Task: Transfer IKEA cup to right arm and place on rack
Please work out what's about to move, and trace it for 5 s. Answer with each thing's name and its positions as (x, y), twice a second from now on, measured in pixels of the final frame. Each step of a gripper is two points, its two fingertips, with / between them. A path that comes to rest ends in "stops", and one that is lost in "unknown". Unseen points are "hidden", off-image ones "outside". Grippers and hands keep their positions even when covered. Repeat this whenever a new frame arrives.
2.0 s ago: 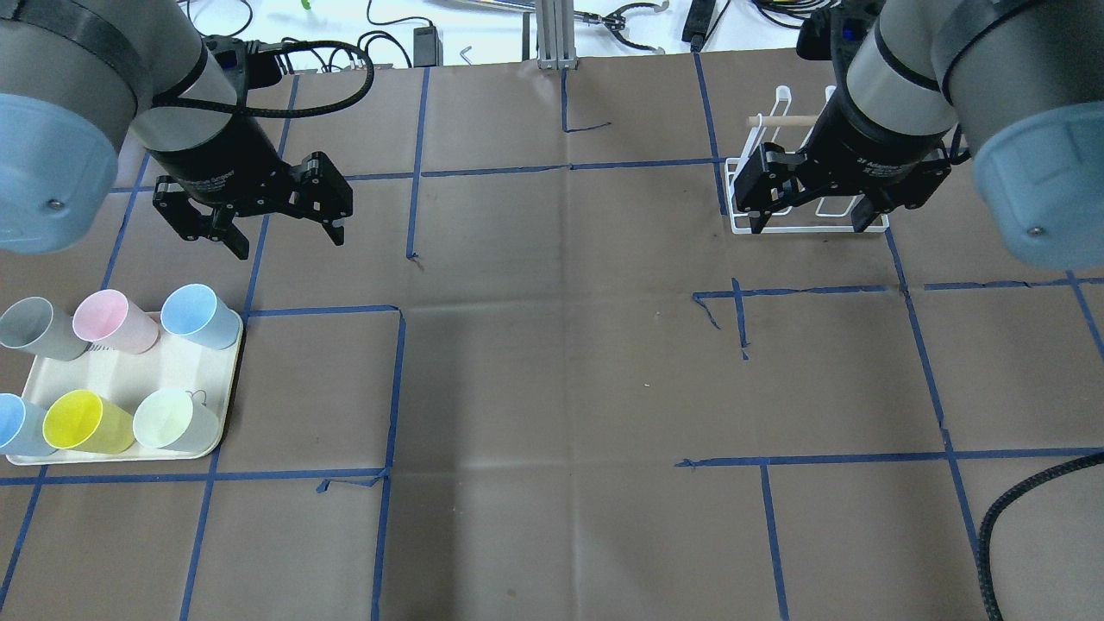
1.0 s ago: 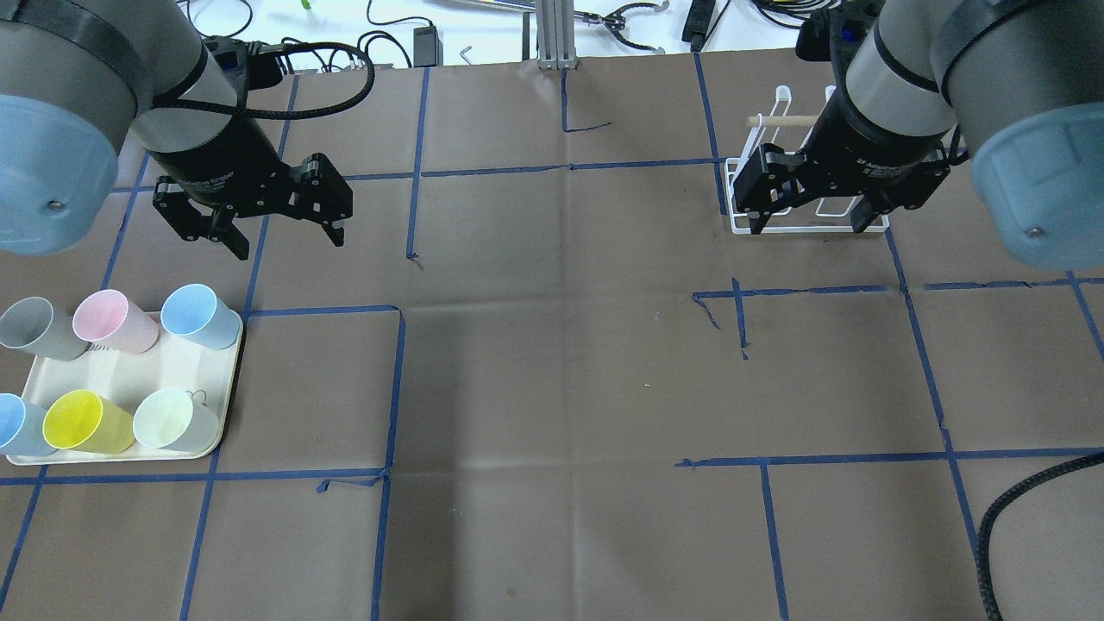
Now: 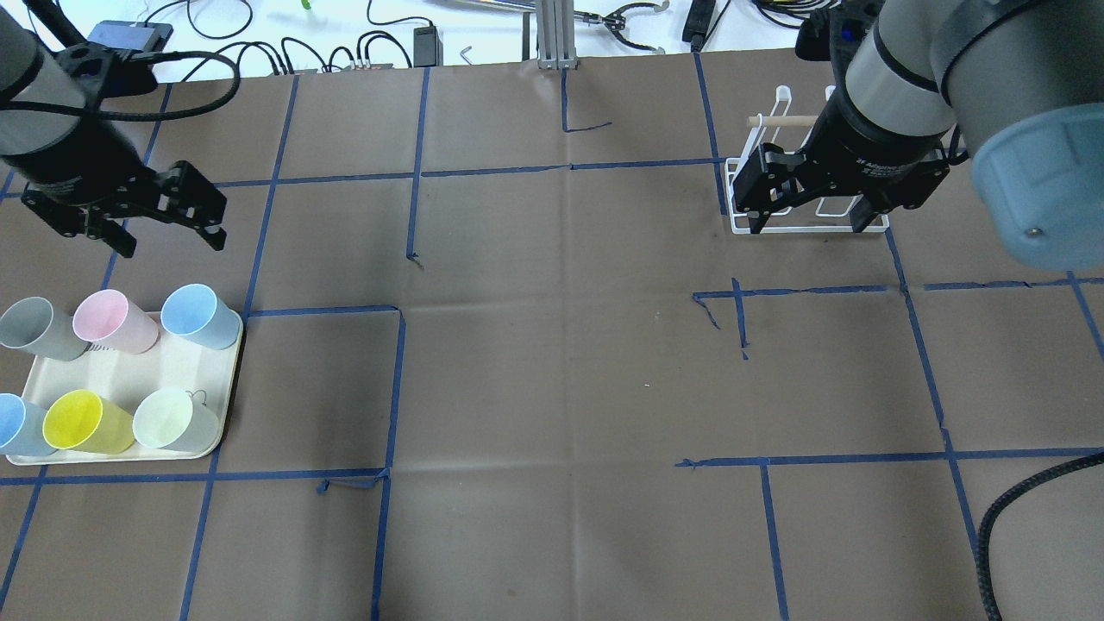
light blue cup: (200, 316) (200, 316) (200, 316) (200, 316) (200, 316) (200, 316) (200, 319) (176, 294) (152, 269) (213, 214) (303, 174)
robot's left gripper: (137, 251)/(220, 244) (46, 271)/(125, 271) (86, 286)/(158, 287) (145, 310)/(210, 312) (172, 319)/(233, 321) (181, 326)/(241, 328) (187, 320)/(226, 321) (201, 303)/(203, 303) (170, 261)/(171, 261) (207, 193)/(209, 193) (327, 165)/(329, 165)
robot's right gripper: (755, 227)/(848, 227) (755, 228)/(847, 227) (755, 227)/(847, 227) (755, 228)/(847, 228) (742, 199)/(831, 200) (710, 167)/(792, 174) (674, 142)/(747, 170) (638, 129)/(699, 166) (637, 121)/(675, 177) (650, 127)/(668, 192) (652, 137)/(668, 202)

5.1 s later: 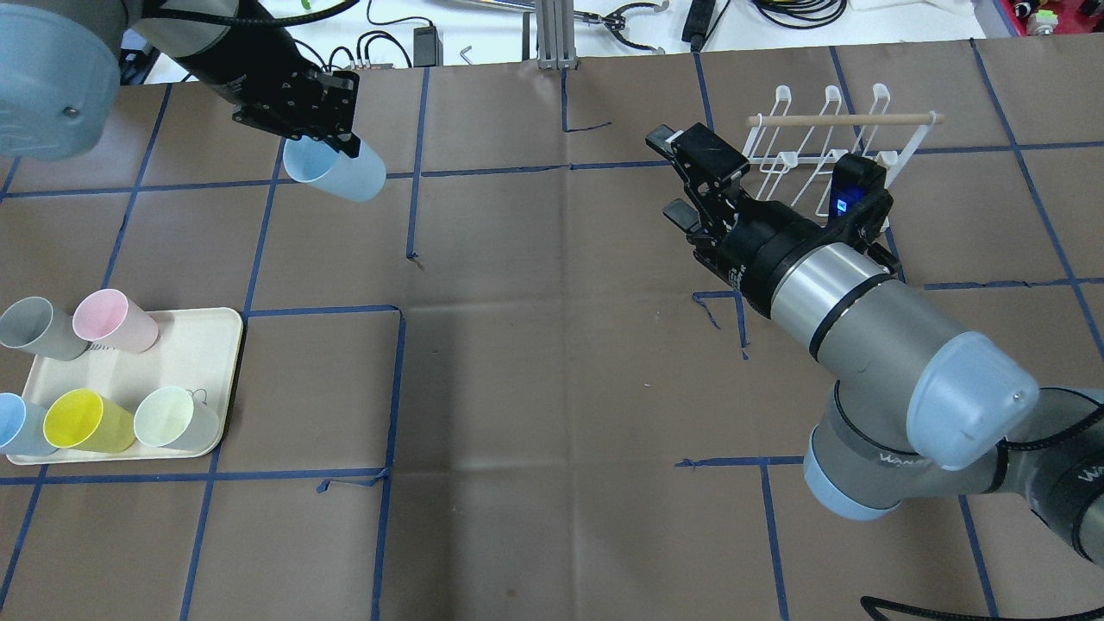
light blue cup: (335, 166) (424, 103) (473, 112) (509, 142) (535, 157) (559, 169) stops
robot's left gripper: (353, 150)/(355, 150) (436, 89)/(437, 88) (480, 117)/(481, 117) (514, 165)/(515, 165) (561, 195)/(563, 196) (567, 198)/(568, 199) (566, 197)/(568, 198) (566, 198)/(568, 199) (566, 197)/(567, 198) (561, 190)/(571, 197) (540, 179)/(577, 205)
robot's right gripper: (655, 135)/(668, 202) (661, 134)/(659, 210) (640, 143)/(636, 222) (608, 161)/(603, 240) (594, 138)/(591, 217) (591, 128)/(589, 207) (580, 122)/(579, 200) (560, 126)/(562, 203) (556, 127)/(559, 196) (554, 128)/(556, 182) (555, 127)/(557, 180)

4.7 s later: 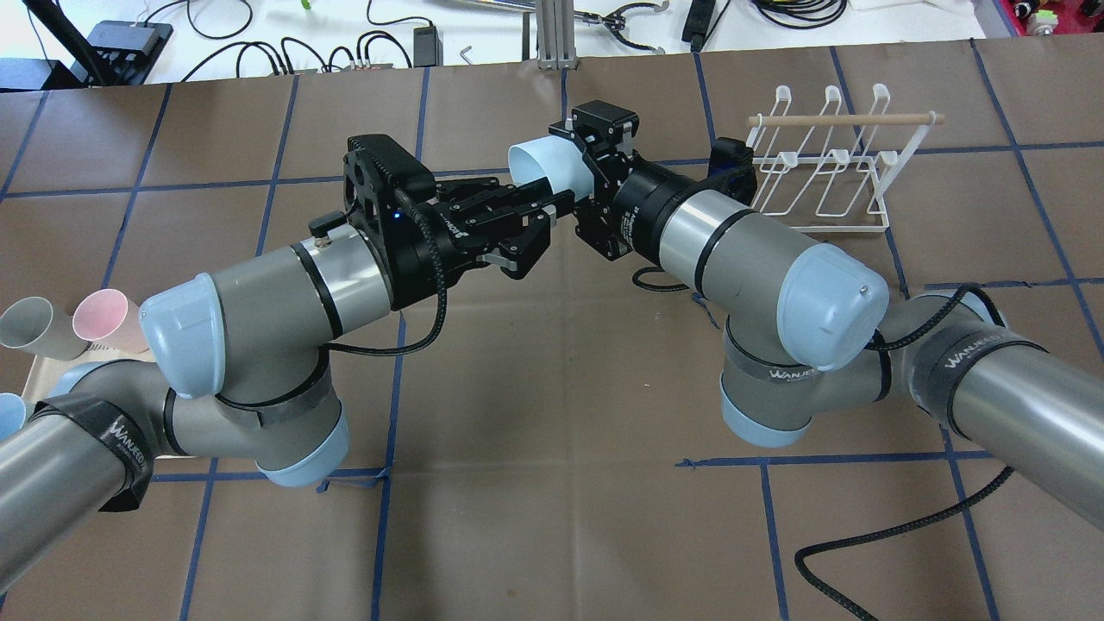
light blue cup: (555, 167) (557, 169) (578, 139) (632, 89) (703, 53) (766, 31) (792, 35) (793, 54) (790, 69) (786, 81) (778, 116)
robot's left gripper: (557, 187)/(574, 198) (519, 173)/(572, 209) (428, 169)/(481, 194) (359, 139)/(415, 137) (309, 171)/(381, 164) (248, 243)/(334, 240) (218, 254)/(308, 250) (113, 294)/(204, 286) (27, 368)/(117, 361) (86, 396)/(165, 391) (137, 415)/(209, 411)
robot's right gripper: (555, 127)/(557, 181) (556, 126)/(558, 180) (571, 106)/(572, 160) (627, 37)/(639, 85) (690, 12)/(728, 38) outside outside/(824, 4) (772, 37)/(815, 42) (769, 49)/(811, 54) (767, 56)/(812, 61) (760, 53)/(822, 60)

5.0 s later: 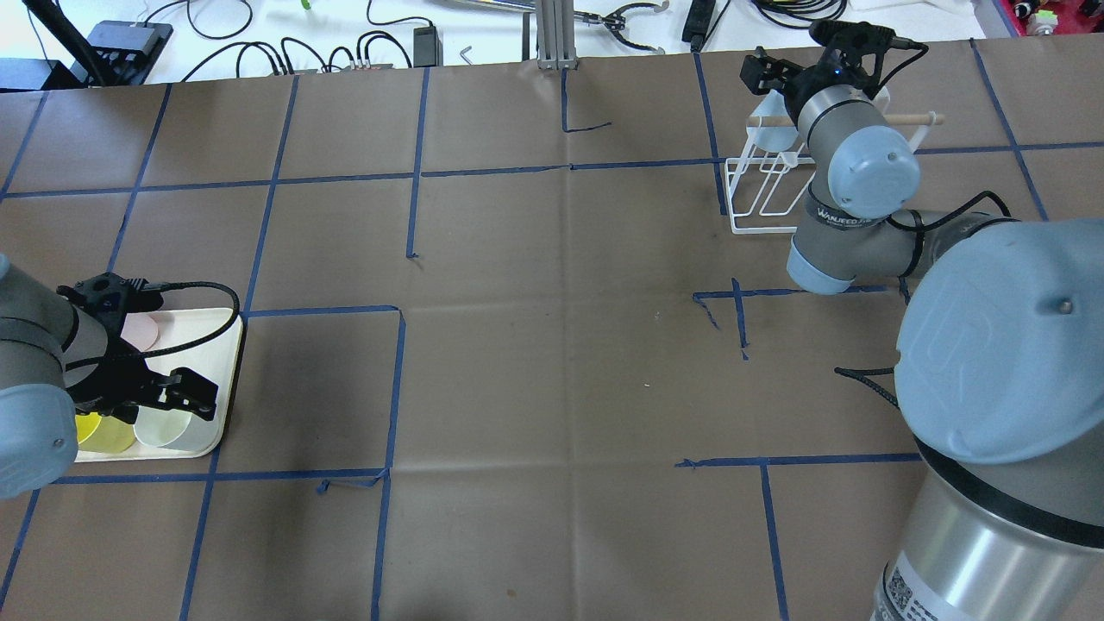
off-white cup: (176, 421) (176, 421) (176, 421) (165, 414) (148, 379) (149, 282) (255, 208) (360, 127) (430, 100) (480, 119) (519, 136)
robot's left gripper: (137, 415)/(209, 411) (157, 413)/(224, 410) (164, 415)/(224, 413) (190, 415)/(193, 415) (170, 387)/(171, 387) (169, 275)/(170, 276) (267, 202)/(268, 203) (375, 111)/(376, 111) (441, 108)/(442, 109) (488, 148)/(489, 149) (523, 154)/(524, 154)
robot's right gripper: (760, 53)/(822, 60) (762, 23)/(827, 31) outside (695, 6)/(761, 39) (632, 52)/(665, 113) (637, 63)/(640, 142) (638, 65)/(639, 145) (638, 66)/(638, 146) (641, 65)/(641, 145) (639, 67)/(639, 146) (632, 76)/(634, 154)

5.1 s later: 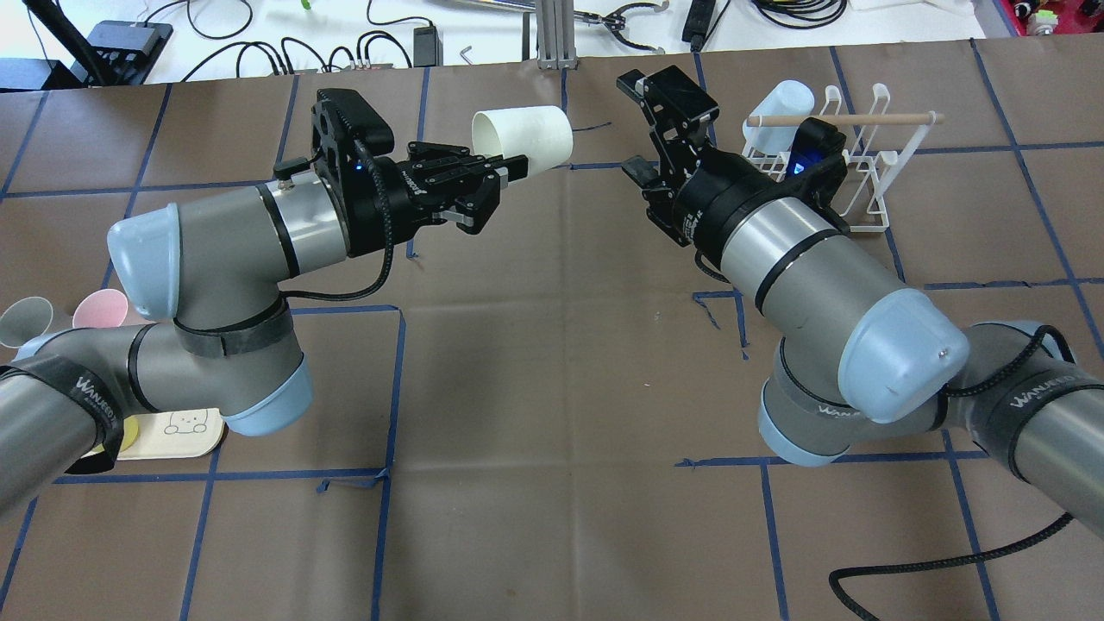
off-white cup: (523, 140) (525, 152) (530, 159) (535, 162) (535, 162) (533, 162) (531, 162) (530, 160) (534, 154) (578, 115) (670, 42)
robot's left gripper: (525, 161)/(527, 162) (529, 180)/(530, 181) (532, 183)/(533, 184) (538, 186)/(539, 187) (538, 186)/(539, 187) (538, 186)/(539, 187) (537, 185)/(539, 186) (536, 182)/(538, 184) (507, 162)/(548, 196) (455, 143)/(504, 179) (386, 122)/(439, 143)
robot's right gripper: (627, 80)/(629, 157) (606, 111)/(612, 189) (594, 138)/(600, 218) (565, 123)/(571, 204) (556, 114)/(562, 195) (541, 116)/(549, 196) (538, 119)/(545, 192) (536, 125)/(542, 183) (536, 123)/(543, 182) (565, 74)/(570, 134) outside/(674, 37)

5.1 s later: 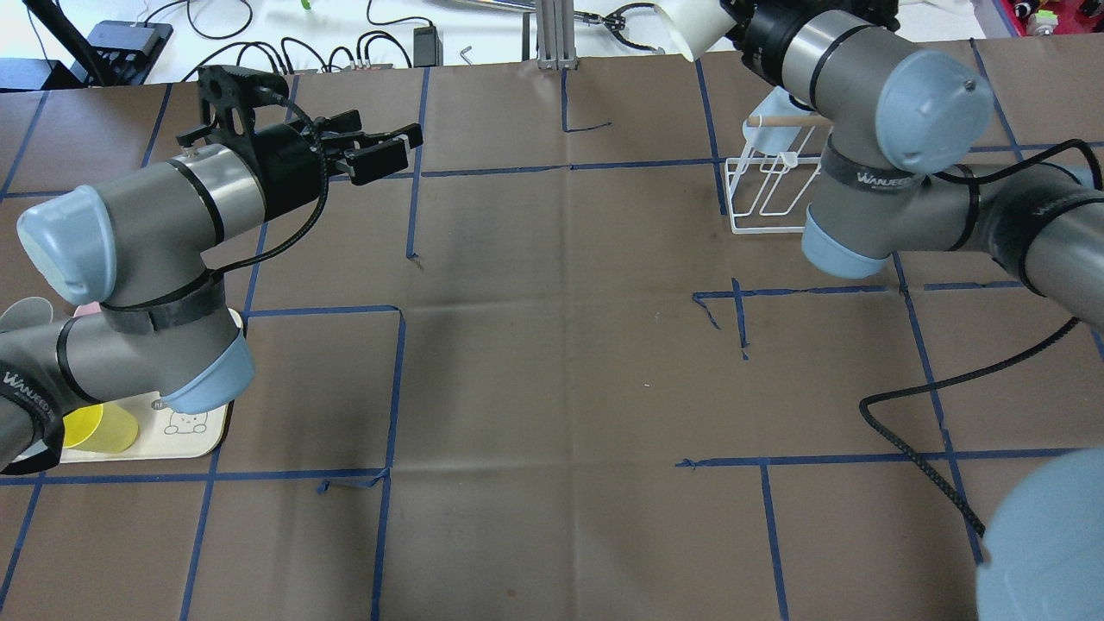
off-white cup: (697, 21) (815, 25) (858, 34) (889, 44) (891, 57) (879, 87) (872, 116) stops
robot's left gripper: (365, 118)/(421, 132) (305, 137)/(368, 132) (277, 187)/(349, 182) (246, 230)/(328, 219) (237, 248)/(322, 236) (250, 246)/(335, 236) (244, 238)/(330, 229) stops
robot's right gripper: outside/(717, 21) outside/(851, 5) outside (884, 19)/(936, 14) (870, 39)/(920, 34) (859, 59)/(909, 54) (857, 53)/(926, 48) (868, 13)/(943, 5) (803, 38)/(875, 28) (768, 80)/(842, 71) (739, 141)/(824, 135)

